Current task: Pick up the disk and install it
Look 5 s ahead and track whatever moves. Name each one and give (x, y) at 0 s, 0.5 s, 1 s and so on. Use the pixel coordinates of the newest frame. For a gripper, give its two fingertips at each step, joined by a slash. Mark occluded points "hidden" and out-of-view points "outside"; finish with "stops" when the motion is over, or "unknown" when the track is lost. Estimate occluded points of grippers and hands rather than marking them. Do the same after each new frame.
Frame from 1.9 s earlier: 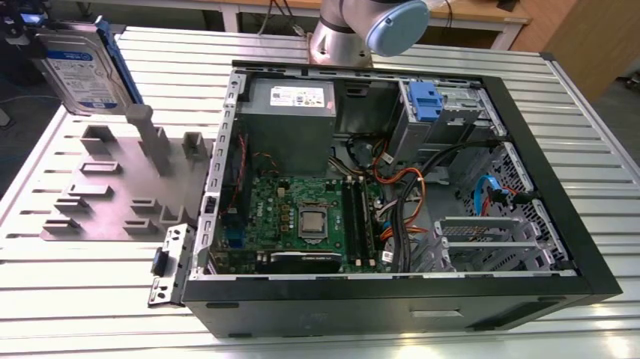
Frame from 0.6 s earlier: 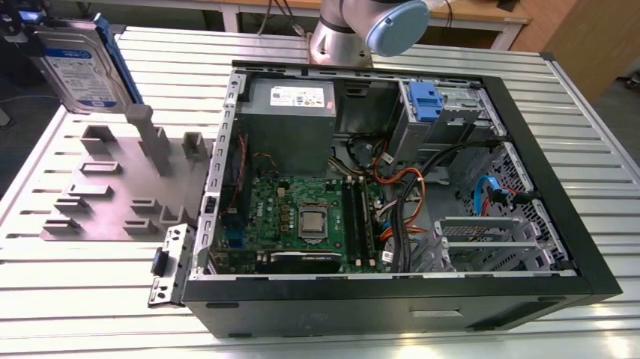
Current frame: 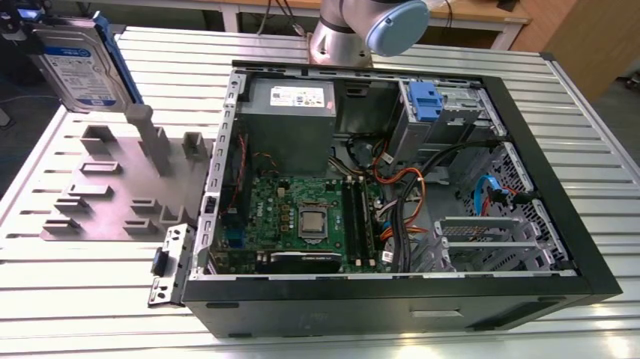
hard disk in blue caddy: (85, 65) (84, 64) (84, 63) (83, 63) (80, 58) (78, 54) (77, 53) (77, 52) stops
gripper: (48, 37)/(38, 50) (47, 36)/(37, 49) (47, 36)/(37, 48) (46, 35)/(36, 47) (43, 29)/(32, 41) (40, 24)/(29, 36) (39, 22)/(28, 34) (38, 21)/(28, 33) (38, 21)/(27, 33) (36, 17)/(25, 29) (36, 16)/(25, 29)

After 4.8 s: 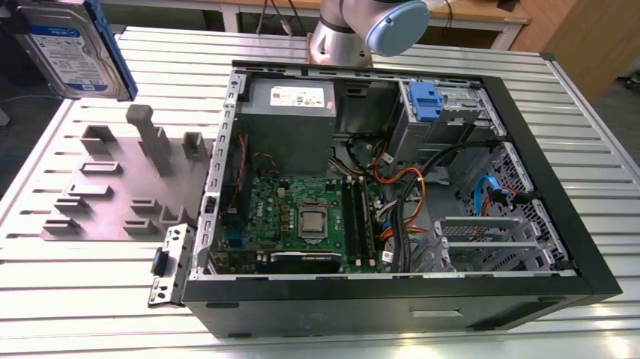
gripper: (36, 17)/(25, 29) (35, 15)/(24, 28) (34, 13)/(23, 26) (33, 12)/(22, 24) (33, 11)/(21, 23) (33, 11)/(21, 23) (32, 10)/(21, 23) (32, 9)/(20, 21) stops

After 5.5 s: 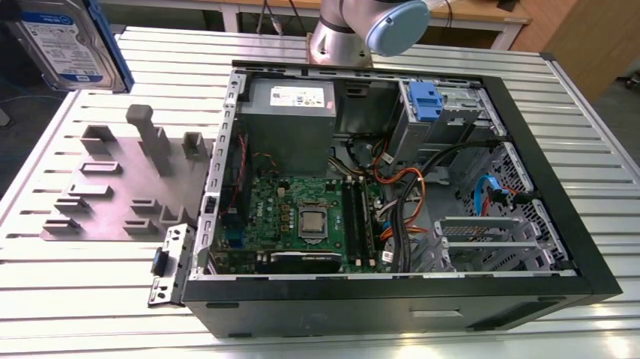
hard disk in blue caddy: (69, 38) (68, 37) (67, 36) (66, 35) (66, 33) (65, 32) (65, 31) (64, 30) stops
gripper: (29, 4)/(17, 16) (28, 3)/(16, 15) (27, 1)/(15, 13) (26, 0)/(14, 12) outside/(14, 11) outside/(13, 10) outside/(12, 9) outside/(11, 7) stops

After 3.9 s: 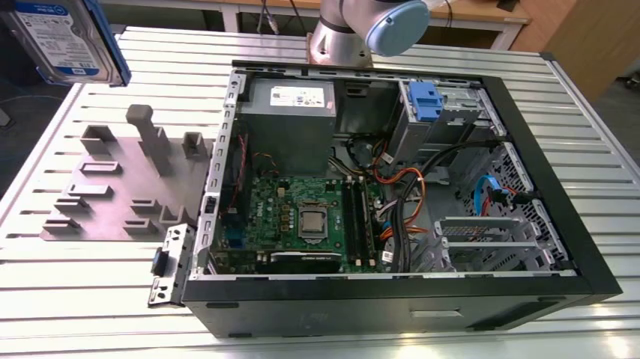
hard disk in blue caddy: (64, 29) (63, 28) (62, 26) (61, 25) (61, 23) (60, 22) stops
gripper: outside/(11, 7) outside/(10, 5) outside/(9, 4) outside/(7, 1) outside outside outside outside stops

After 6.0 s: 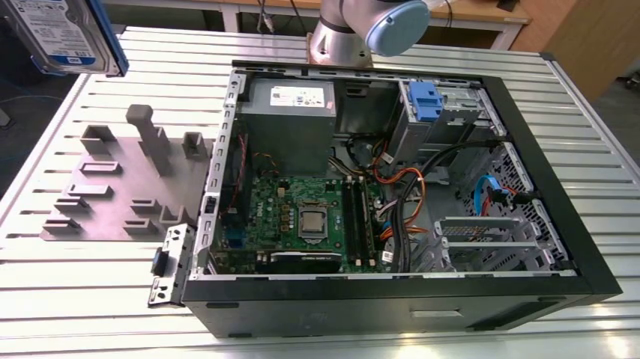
hard disk in blue caddy: (60, 17) (60, 17) (59, 15) (58, 13) (56, 10) (54, 7) (51, 4) (49, 1) stops

